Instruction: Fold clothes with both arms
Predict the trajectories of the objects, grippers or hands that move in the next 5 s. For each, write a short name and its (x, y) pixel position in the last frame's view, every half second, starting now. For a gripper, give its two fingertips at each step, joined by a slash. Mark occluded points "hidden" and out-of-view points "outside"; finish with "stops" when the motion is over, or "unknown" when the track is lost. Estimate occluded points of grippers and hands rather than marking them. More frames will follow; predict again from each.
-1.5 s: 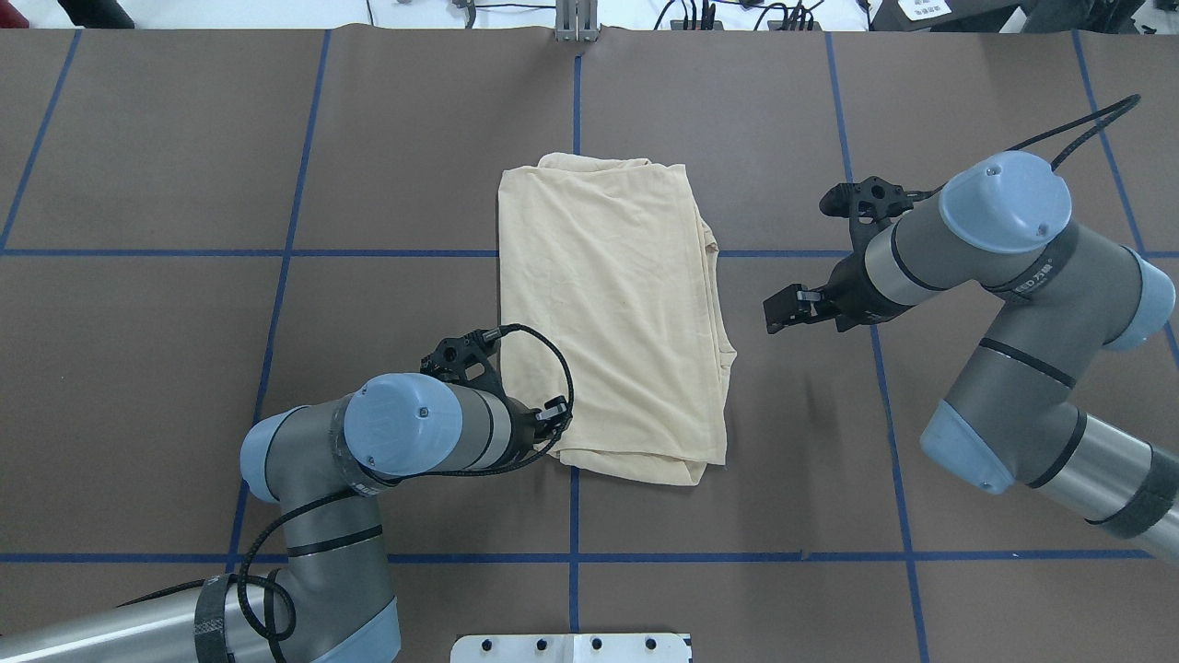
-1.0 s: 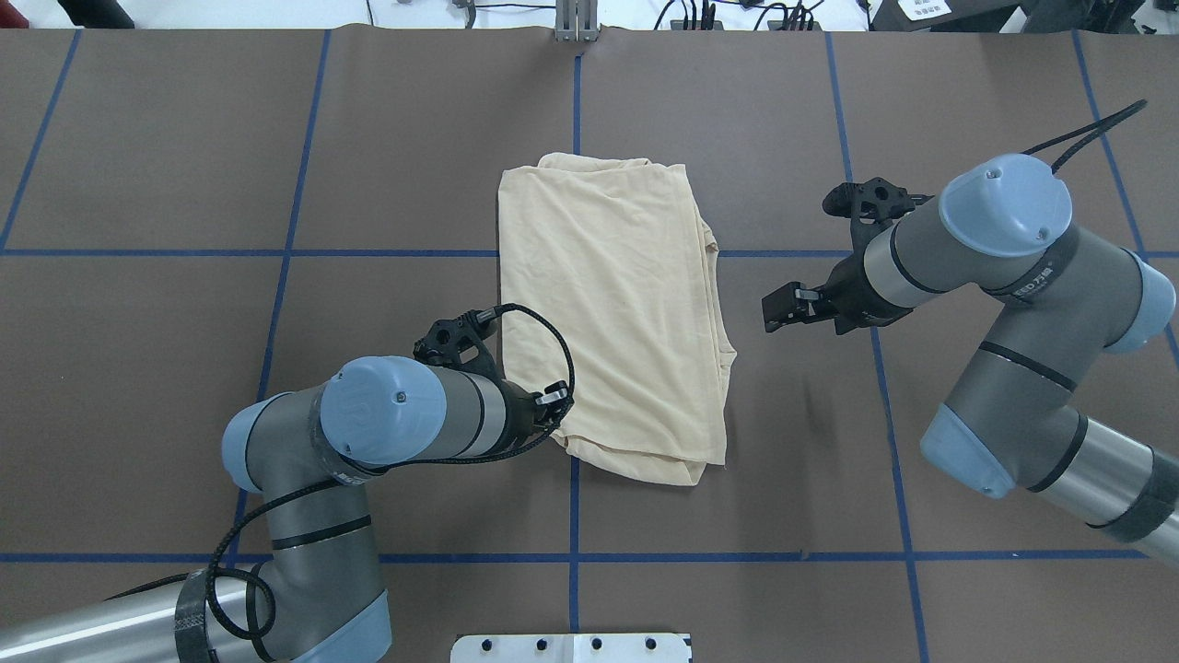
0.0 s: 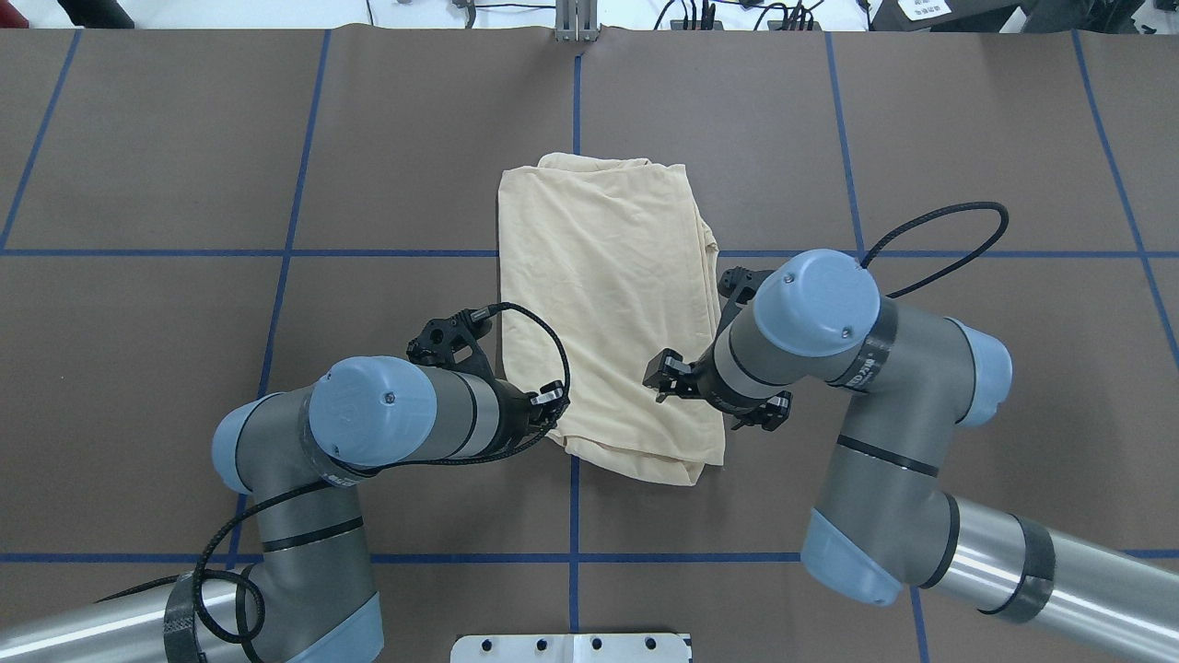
cream shirt: (613, 315) (613, 315) (613, 315) (613, 315) (613, 315) (613, 315) (613, 315) (613, 317) (613, 317) (613, 317) (605, 356)
robot's left gripper: (548, 420)/(550, 419) (548, 421)/(550, 420) (549, 421)/(551, 420) (549, 422)/(550, 421) (547, 422)/(549, 421) (547, 423)/(549, 422) (547, 423)/(549, 422) (547, 423)/(549, 422) (548, 423)/(550, 422) (550, 426)/(552, 425) (562, 503)/(564, 502)
robot's right gripper: (654, 407)/(722, 434) (649, 437)/(714, 471) (658, 450)/(722, 483) (661, 452)/(724, 484) (659, 450)/(719, 480) (661, 451)/(714, 478) (662, 452)/(713, 477) (681, 462)/(691, 467) (684, 458)/(686, 459) (687, 453)/(690, 453) (707, 478)/(710, 478)

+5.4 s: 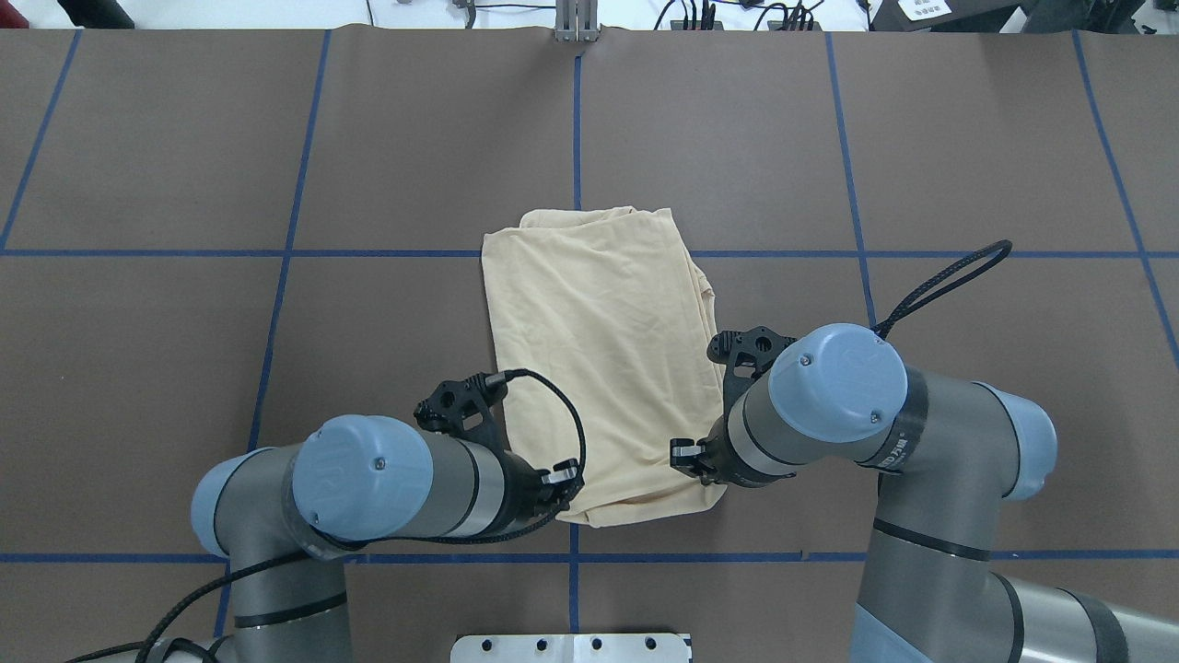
cream shirt: (602, 365) (598, 360) (594, 356) (586, 344) (582, 338) (580, 333) stops
robot's left gripper: (569, 567)/(571, 566) (552, 491)/(554, 490) (508, 377)/(511, 376) (497, 301)/(500, 300) (497, 290)/(499, 289) (502, 284)/(504, 284) (499, 281)/(501, 280) (431, 253)/(475, 236) (367, 252)/(431, 233) (358, 254)/(422, 234) (356, 256)/(420, 236)
robot's right gripper: (710, 512)/(713, 512) (705, 420)/(708, 420) (658, 337)/(661, 337) (637, 277)/(640, 277) (636, 257)/(639, 257) (621, 254)/(624, 254) (616, 255)/(619, 255) (581, 245)/(628, 246) (544, 287)/(610, 282) (537, 323)/(601, 312) (521, 270)/(584, 258)

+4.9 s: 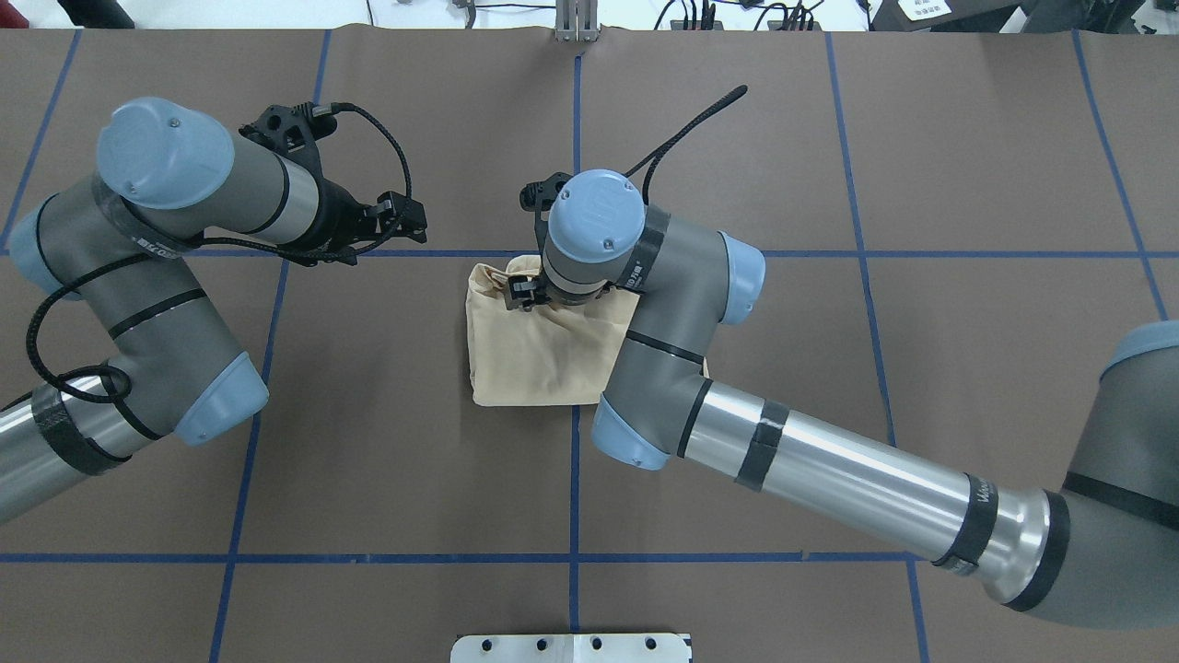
robot's left gripper: (357, 256)/(420, 236) (356, 256)/(419, 236) (333, 245)/(397, 225) (208, 212)/(276, 204) (67, 162)/(140, 153) (22, 165)/(97, 156) outside/(4, 180) outside outside outside outside
robot's right gripper: (523, 283)/(586, 271) (528, 240)/(590, 228) (567, 203)/(630, 190) (732, 139)/(796, 122) (906, 105)/(972, 96) (1000, 134)/(1066, 123) (1107, 176)/outside (1172, 173)/outside outside outside outside

